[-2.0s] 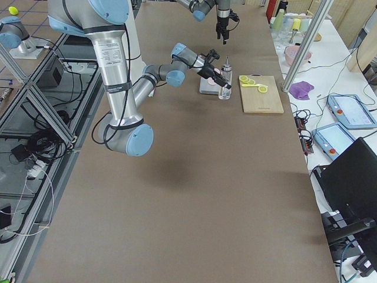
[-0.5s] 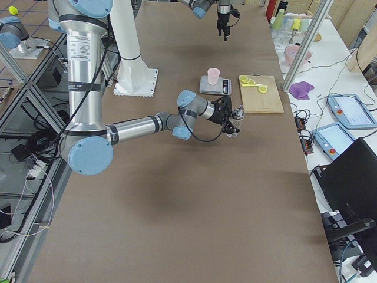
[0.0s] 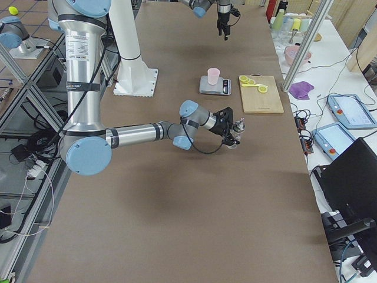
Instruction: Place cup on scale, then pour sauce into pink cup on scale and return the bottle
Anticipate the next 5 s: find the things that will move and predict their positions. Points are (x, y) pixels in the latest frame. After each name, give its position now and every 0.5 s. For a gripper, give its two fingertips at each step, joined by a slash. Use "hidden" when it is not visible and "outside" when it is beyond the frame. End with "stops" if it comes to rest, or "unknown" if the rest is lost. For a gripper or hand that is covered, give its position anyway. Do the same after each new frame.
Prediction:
clear glass sauce bottle: (236, 134) (234, 143) (233, 146) (231, 145) (230, 144) (229, 142) (228, 142) stops
robot's right gripper: (238, 133)/(239, 143) (237, 142)/(238, 152) (236, 145)/(237, 155) (233, 143)/(234, 153) (233, 141)/(233, 151) (232, 141)/(232, 150) (230, 141)/(231, 151) stops

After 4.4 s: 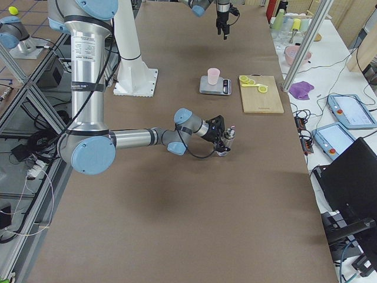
robot's left gripper: (219, 36)/(224, 40) (219, 36)/(224, 40) (219, 36)/(224, 40) (219, 35)/(224, 40) (219, 35)/(224, 40) (218, 35)/(224, 40) (218, 35)/(224, 40) (219, 34)/(224, 39) (226, 24)/(230, 29) outside/(234, 6) outside
robot's right gripper: (228, 141)/(229, 150) (228, 140)/(229, 151) (227, 138)/(228, 151) (219, 138)/(220, 152) (205, 135)/(207, 149) (195, 120)/(196, 137) (208, 106)/(208, 125) (233, 105)/(236, 123) (227, 131)/(232, 149) (214, 153)/(218, 171) (203, 159)/(204, 179)

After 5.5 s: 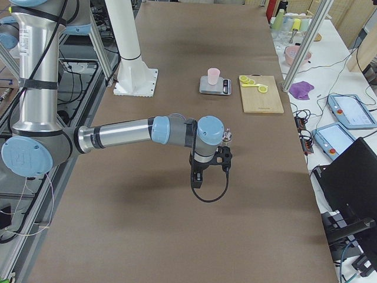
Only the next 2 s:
robot's right gripper: (195, 164)/(195, 184) (188, 170)/(186, 190) (191, 169)/(190, 189) (194, 166)/(193, 186) (195, 165)/(195, 185)

